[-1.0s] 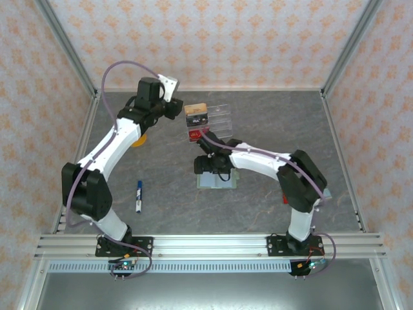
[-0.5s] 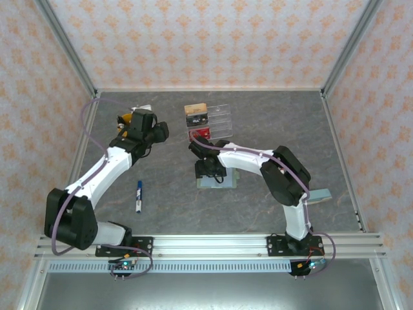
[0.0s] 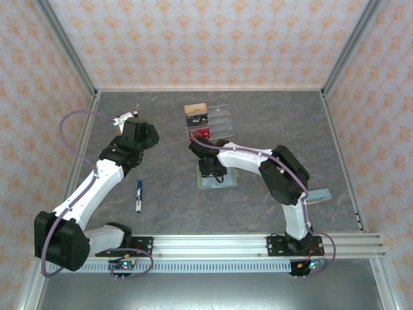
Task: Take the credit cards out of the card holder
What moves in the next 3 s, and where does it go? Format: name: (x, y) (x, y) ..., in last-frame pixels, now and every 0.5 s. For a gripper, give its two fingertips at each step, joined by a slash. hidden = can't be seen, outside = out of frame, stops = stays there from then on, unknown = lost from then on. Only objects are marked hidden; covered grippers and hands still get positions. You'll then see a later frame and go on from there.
robot's left gripper: (129, 140)/(149, 131) (129, 144)/(149, 135) (121, 150)/(144, 139) (103, 155)/(128, 144) (110, 158)/(134, 152) (122, 147)/(146, 145) (124, 146)/(147, 144)
robot's right gripper: (207, 173)/(215, 173) (212, 172)/(216, 172) (204, 156)/(221, 158) (255, 120)/(279, 128) (291, 148)/(313, 157) (289, 141)/(311, 150) (284, 141)/(306, 148)

